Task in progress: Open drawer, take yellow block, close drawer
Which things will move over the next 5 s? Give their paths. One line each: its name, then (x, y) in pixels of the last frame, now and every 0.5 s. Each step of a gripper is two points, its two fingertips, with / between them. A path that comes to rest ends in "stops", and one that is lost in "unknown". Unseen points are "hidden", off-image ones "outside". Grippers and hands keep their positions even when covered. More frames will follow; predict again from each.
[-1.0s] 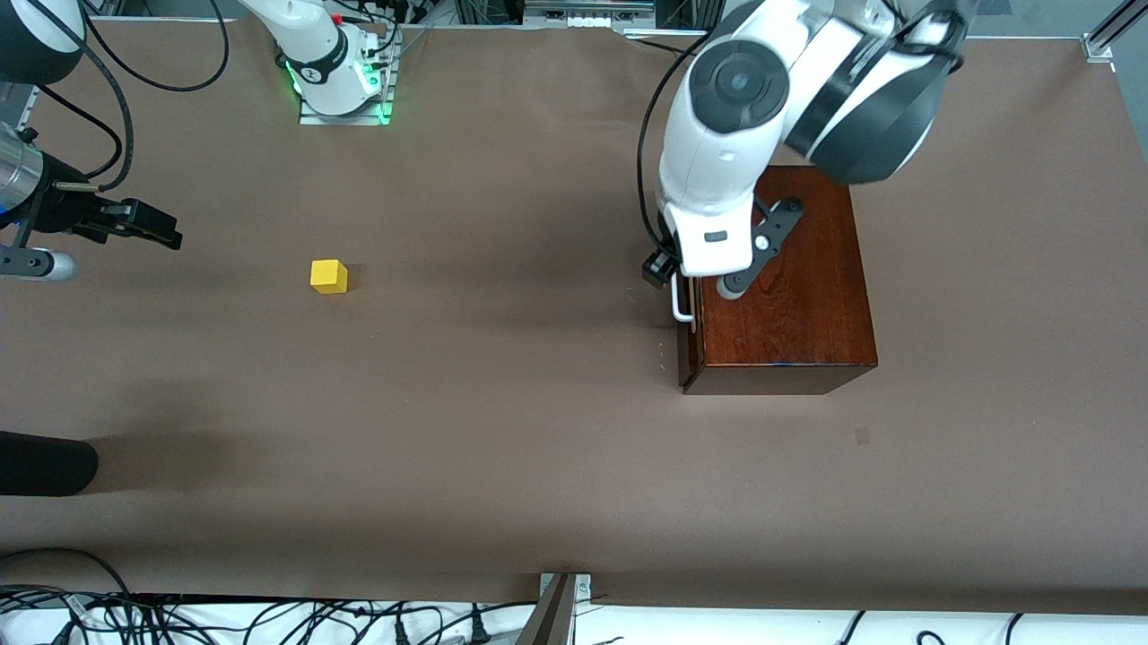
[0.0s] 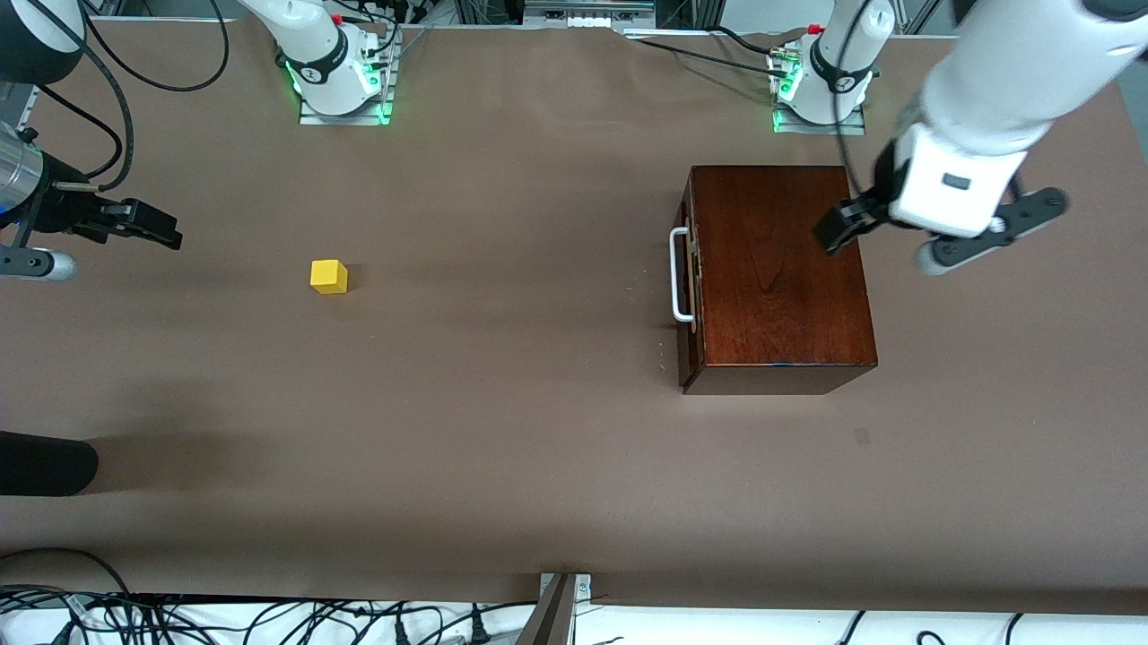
robot's left gripper: (829, 246)/(896, 215) (926, 225)/(1002, 209) (971, 222)/(1050, 214) stops

